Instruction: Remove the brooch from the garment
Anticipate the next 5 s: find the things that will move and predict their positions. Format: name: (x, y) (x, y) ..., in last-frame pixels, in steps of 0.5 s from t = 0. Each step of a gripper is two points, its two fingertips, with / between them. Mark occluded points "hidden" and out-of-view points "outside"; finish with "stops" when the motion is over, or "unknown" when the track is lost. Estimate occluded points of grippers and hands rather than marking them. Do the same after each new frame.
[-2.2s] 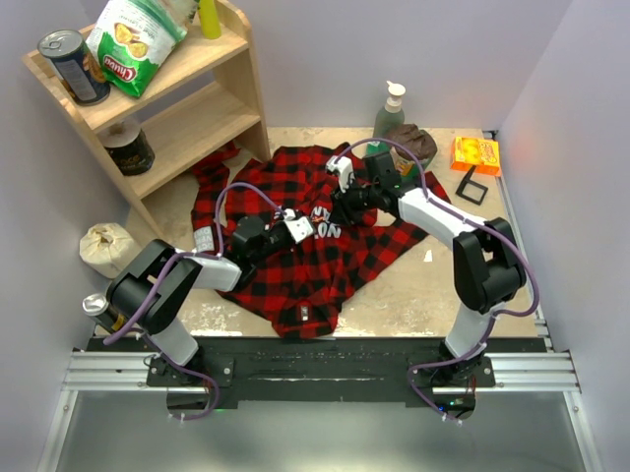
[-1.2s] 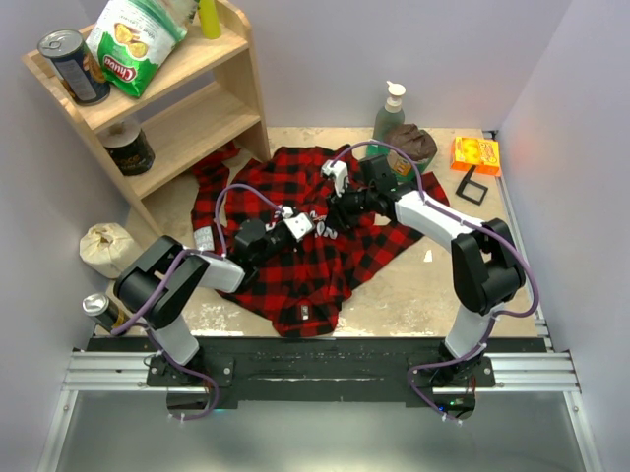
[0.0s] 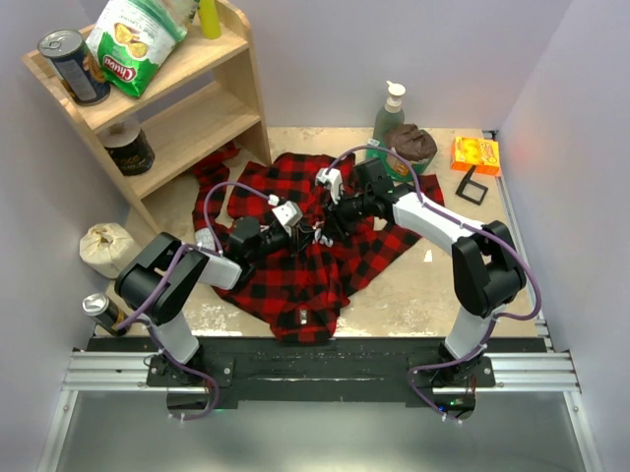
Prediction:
small gold brooch: (319, 225) (324, 231) (326, 227) (325, 230) (325, 232) (326, 227) hidden hidden (327, 240) (328, 236) (329, 234)
left gripper: (315, 234)/(314, 229) (320, 240)/(319, 235) (321, 237)/(320, 232) (320, 240)/(319, 236) (319, 242)/(318, 238) (321, 237)/(320, 233) (318, 242)/(317, 238) (316, 249)/(315, 245) (318, 248)/(317, 244) stops
right gripper: (324, 233)/(334, 240) (330, 240)/(338, 246) (348, 231)/(358, 236) (346, 228)/(356, 233) (343, 228)/(353, 233) (334, 237)/(342, 245) (323, 247)/(333, 256) (319, 251)/(329, 259) (335, 223)/(343, 229) (341, 228)/(348, 234) (335, 243)/(340, 249)

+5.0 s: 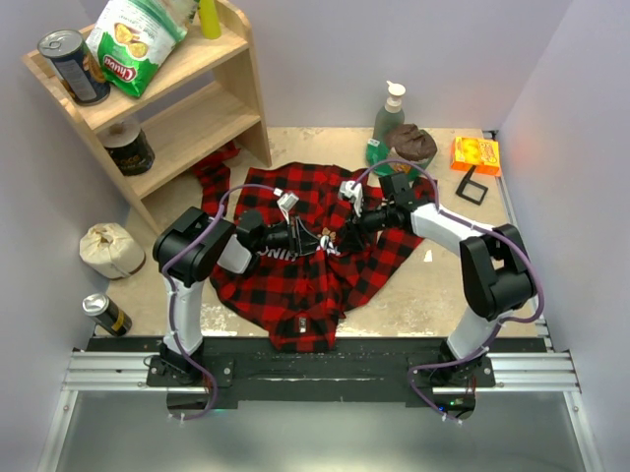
red and black plaid shirt: (306, 247) (306, 247) (306, 246) (306, 245) (306, 244) (306, 244) (307, 243) (308, 242) (308, 240) (310, 237) (311, 235)
small gold brooch: (329, 234) (329, 233) (328, 231) (328, 229) (328, 228) (328, 227) (329, 224) (331, 220) (333, 216) (337, 210) (338, 207)
left gripper: (321, 244)/(320, 241) (321, 244)/(320, 241) (321, 243)/(320, 239) (322, 242)/(321, 238) (322, 240)/(321, 237) (323, 239)/(322, 235) (322, 235)/(320, 227) (321, 230)/(318, 217) (322, 226)/(317, 209) (333, 224)/(329, 214) (341, 222)/(338, 215)
right gripper: (335, 243)/(340, 250) (332, 240)/(337, 247) (332, 237)/(336, 243) (332, 234)/(335, 239) (332, 233)/(335, 237) (332, 231)/(335, 235) (334, 229)/(337, 233) (336, 226)/(339, 230) (339, 222)/(341, 226) (343, 216)/(345, 219) (346, 212)/(348, 216)

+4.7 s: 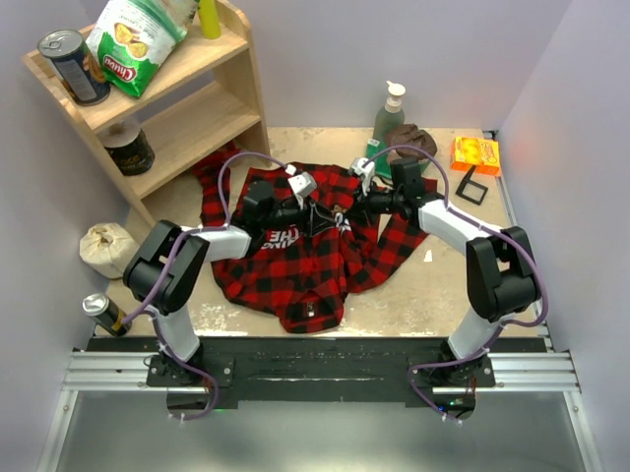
small gold brooch: (338, 208) (338, 206) (334, 206) (331, 205) (331, 205) (332, 206) (332, 205) (332, 200) (324, 201) (319, 202) (318, 201)
left gripper: (337, 223)/(334, 216) (344, 222)/(341, 215) (329, 219)/(326, 212) (324, 216)/(321, 211) (323, 215)/(322, 210) (324, 216)/(323, 211) (325, 220)/(324, 216) (328, 223)/(327, 219) (330, 225)/(329, 221) (332, 228)/(330, 224) (333, 236)/(330, 224)
right gripper: (345, 213)/(346, 217) (346, 212)/(348, 216) (343, 211)/(345, 215) (340, 209)/(342, 213) (339, 210)/(341, 213) (339, 211)/(341, 214) (339, 210)/(341, 213) (340, 204)/(342, 208) (334, 205)/(336, 209) (329, 205)/(331, 209) (329, 204)/(331, 207)

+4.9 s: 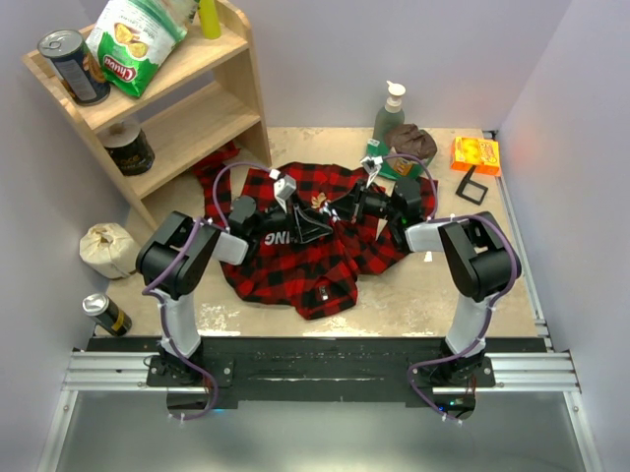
left gripper: (333, 232)/(331, 226) (333, 248)/(327, 218) (330, 247)/(324, 214) (321, 238)/(316, 208) (312, 232)/(305, 203) (310, 221)/(299, 195) (312, 212)/(299, 188) (317, 208)/(306, 186) (319, 205)/(310, 189) stops

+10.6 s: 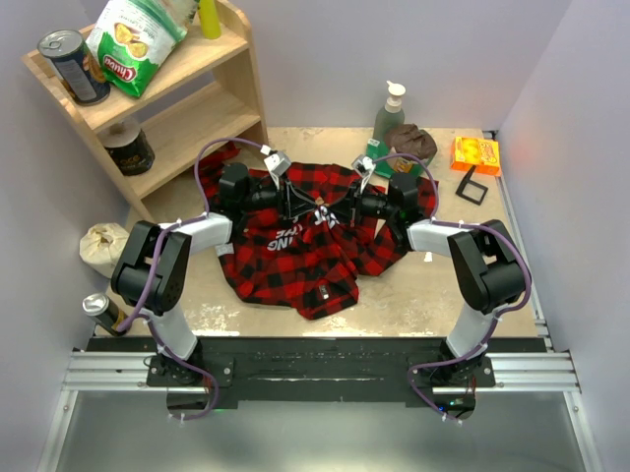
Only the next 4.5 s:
left gripper: (317, 206)/(316, 202) (316, 206)/(315, 202) (316, 205)/(315, 200) (316, 203)/(313, 196) (315, 205)/(312, 198) (314, 206)/(312, 201) (313, 207)/(312, 203) (309, 213)/(308, 209) (307, 228)/(307, 224) (308, 236)/(308, 232)

